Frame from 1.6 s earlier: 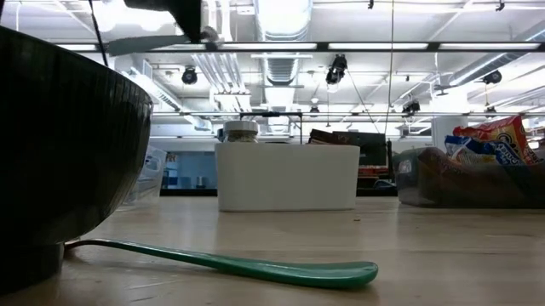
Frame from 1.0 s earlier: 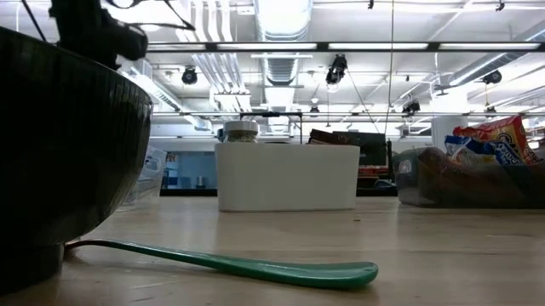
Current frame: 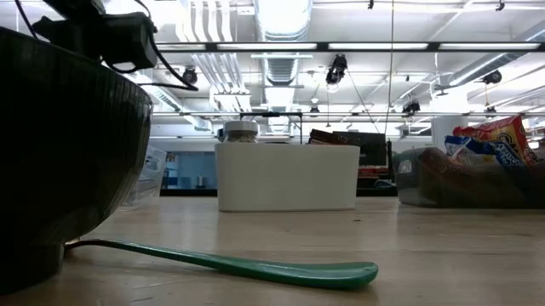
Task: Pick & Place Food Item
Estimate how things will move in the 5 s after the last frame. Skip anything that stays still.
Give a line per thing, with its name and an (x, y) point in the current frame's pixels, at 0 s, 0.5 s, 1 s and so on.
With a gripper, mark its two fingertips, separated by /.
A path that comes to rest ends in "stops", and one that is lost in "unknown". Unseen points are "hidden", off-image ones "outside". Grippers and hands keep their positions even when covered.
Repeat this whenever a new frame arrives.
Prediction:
green-handled spoon: (204, 258) (204, 258) (204, 258) (204, 258) (204, 258) (204, 258) (204, 258) (204, 258) (204, 258) (203, 256) (198, 248)
robot's left gripper: (93, 175)/(93, 175) (94, 185)/(94, 185) (93, 185)/(94, 185) (86, 186)/(93, 183) (92, 165)/(103, 157) (125, 122)/(138, 107) (135, 93)/(151, 69) (124, 98)/(141, 77) (118, 100)/(133, 81) stops
robot's right gripper: outside outside outside outside outside outside outside/(373, 27) (304, 80)/(299, 123) (233, 207)/(258, 197) (246, 264)/(263, 220) (266, 260)/(270, 241)

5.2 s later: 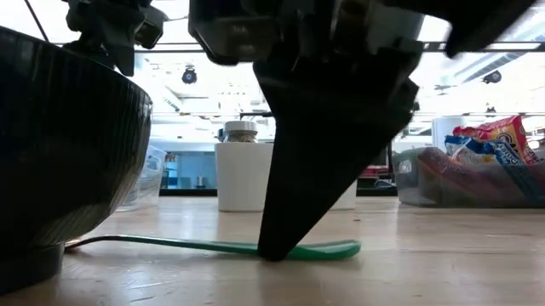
green-handled spoon: (194, 243) (252, 224) (253, 224) (219, 229) (222, 227) (226, 225) (235, 184) (254, 86) hidden hidden hidden
robot's left gripper: (114, 99)/(129, 78) (112, 98)/(127, 77) (112, 98)/(126, 77) (112, 98)/(125, 77) (112, 98)/(123, 77) (109, 98)/(120, 77) (108, 96)/(120, 73) (128, 88)/(145, 64) (187, 18)/outside outside outside
robot's right gripper: (284, 280)/(286, 270) (343, 266)/(343, 265) (337, 225)/(337, 220) (243, 203)/(257, 198) (173, 197)/(198, 197) (202, 230)/(209, 227) (233, 224)/(233, 224) (243, 101)/(243, 101) outside outside outside

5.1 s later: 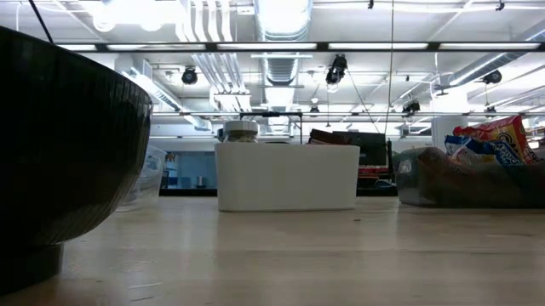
green-handled spoon: hidden hidden hidden (117, 35) (100, 92) hidden hidden hidden hidden hidden hidden
robot's left gripper: outside outside outside (145, 38)/(145, 38) (113, 114)/(113, 114) (96, 152)/(96, 152) (80, 174)/(80, 174) (84, 185)/(84, 185) (89, 186)/(89, 186) (77, 186)/(78, 185) (67, 162)/(69, 155)

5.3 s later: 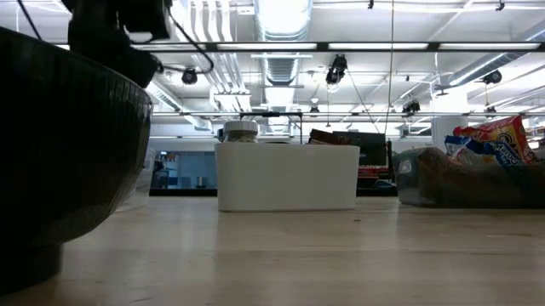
robot's left gripper: (88, 137)/(91, 124) (141, 57)/(149, 35) (163, 33)/(166, 8) (163, 58)/(162, 33) (155, 65)/(151, 39) (143, 87)/(139, 64) (137, 108)/(133, 92) (135, 104)/(121, 84) stops
robot's right gripper: outside outside outside outside outside outside/(422, 17) outside/(425, 23) (451, 15)/(425, 44) (451, 28)/(426, 55) stops

